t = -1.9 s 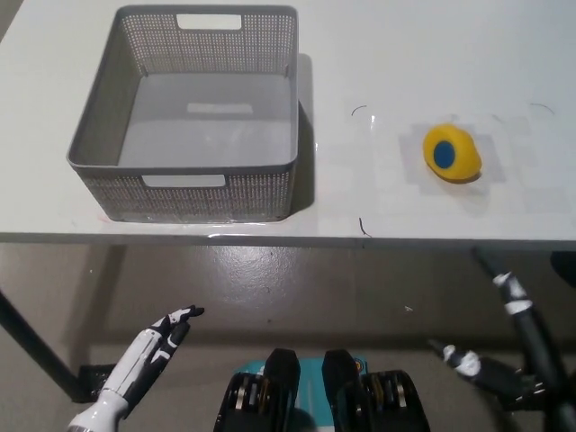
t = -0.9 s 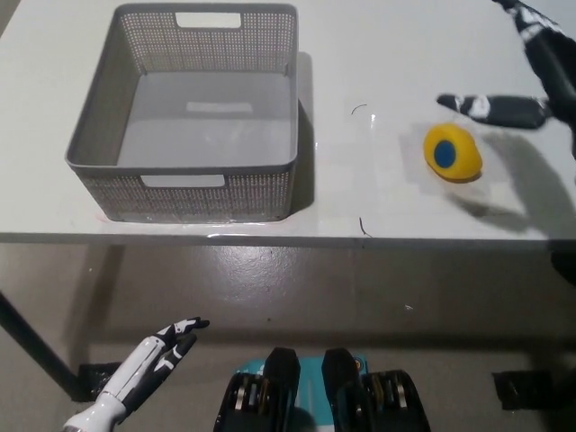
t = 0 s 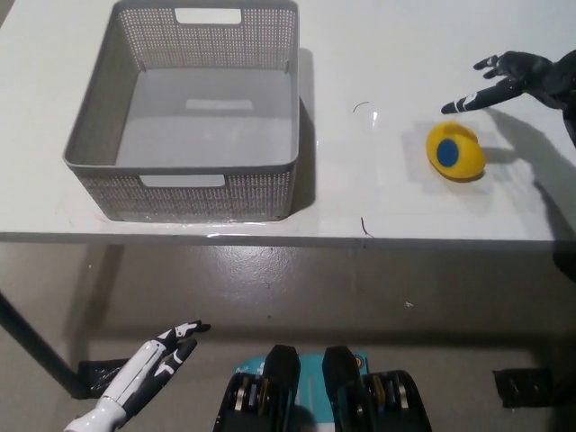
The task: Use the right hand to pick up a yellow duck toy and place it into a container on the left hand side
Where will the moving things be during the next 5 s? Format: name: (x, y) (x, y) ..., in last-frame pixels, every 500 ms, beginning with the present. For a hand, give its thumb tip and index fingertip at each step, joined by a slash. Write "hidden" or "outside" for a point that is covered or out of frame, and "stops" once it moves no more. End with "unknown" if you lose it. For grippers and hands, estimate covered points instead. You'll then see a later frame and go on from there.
yellow rubber duck: (455, 152) (455, 152) (455, 152) (455, 152) (455, 152) (455, 152) (455, 152) (453, 151) (449, 148) (451, 143) (452, 125)
left robot hand: (195, 340)/(211, 327) (198, 342)/(214, 329) (198, 342)/(214, 329) (194, 349)/(211, 335) (184, 353)/(202, 336) (179, 355)/(198, 337) (175, 355)/(195, 337) (172, 354)/(192, 336) (167, 351)/(187, 332) stops
right robot hand: (442, 111)/(473, 67) (430, 116)/(455, 72) (413, 121)/(437, 79) (400, 149)/(425, 107) (403, 154)/(427, 107) (413, 148)/(438, 97) (422, 159)/(446, 106) (431, 174)/(454, 119) (439, 189)/(461, 128) (434, 177)/(459, 121) (440, 158)/(460, 102)

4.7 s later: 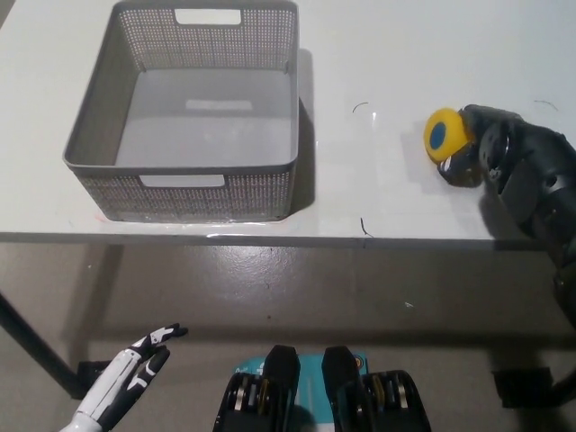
yellow rubber duck: (452, 138) (453, 117) (451, 33) (388, 0) (274, 0) (193, 10) (201, 88) (220, 88) (230, 74) stops
left robot hand: (168, 350)/(188, 330) (171, 349)/(190, 329) (174, 345)/(192, 325) (177, 348)/(194, 328) (186, 352)/(203, 333) (195, 351)/(211, 332) (202, 350)/(216, 331) (205, 349)/(218, 330) (208, 349)/(220, 330) (206, 352)/(219, 334) (200, 351)/(212, 334)
right robot hand: (439, 167)/(458, 114) (441, 151)/(462, 95) (430, 66)/(466, 8) (366, 6)/(398, 0) (253, 13)/(286, 0) (178, 38)/(207, 0) (165, 60)/(193, 0) (185, 62)/(209, 0) (216, 20)/(250, 0) (285, 32)/(327, 0) (352, 150)/(400, 61)

